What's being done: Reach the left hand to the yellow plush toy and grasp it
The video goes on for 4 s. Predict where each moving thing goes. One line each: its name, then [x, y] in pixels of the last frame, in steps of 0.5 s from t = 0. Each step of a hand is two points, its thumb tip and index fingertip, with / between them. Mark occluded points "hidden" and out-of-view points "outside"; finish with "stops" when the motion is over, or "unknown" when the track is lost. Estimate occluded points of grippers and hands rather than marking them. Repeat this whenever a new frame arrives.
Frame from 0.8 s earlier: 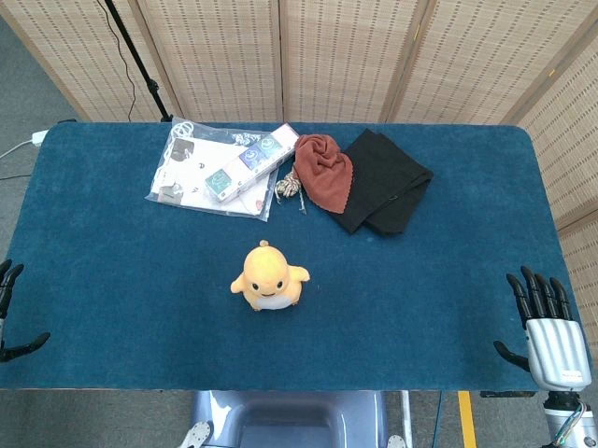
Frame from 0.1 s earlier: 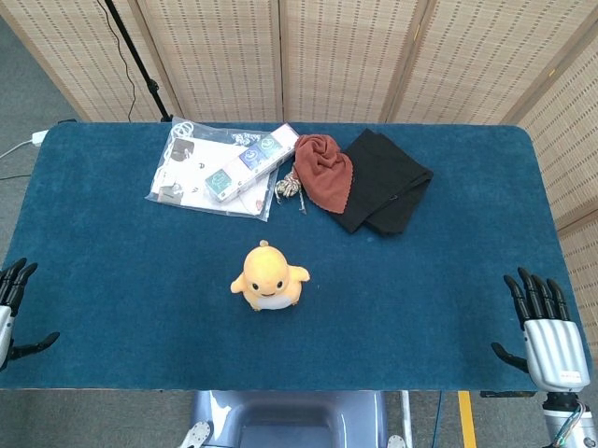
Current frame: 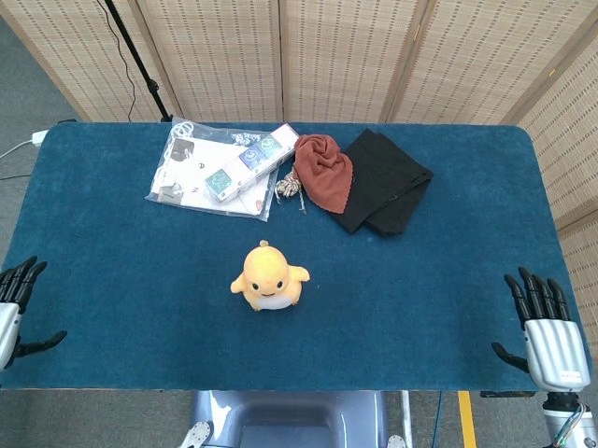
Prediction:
left robot hand: [65, 333]/[46, 263] [125, 317]/[117, 268] [181, 303]/[184, 273] [214, 299]/[217, 275] [227, 297]/[230, 275] [237, 297]/[239, 278] [237, 295]/[237, 280] [235, 293]/[236, 280] [234, 291]/[237, 278]

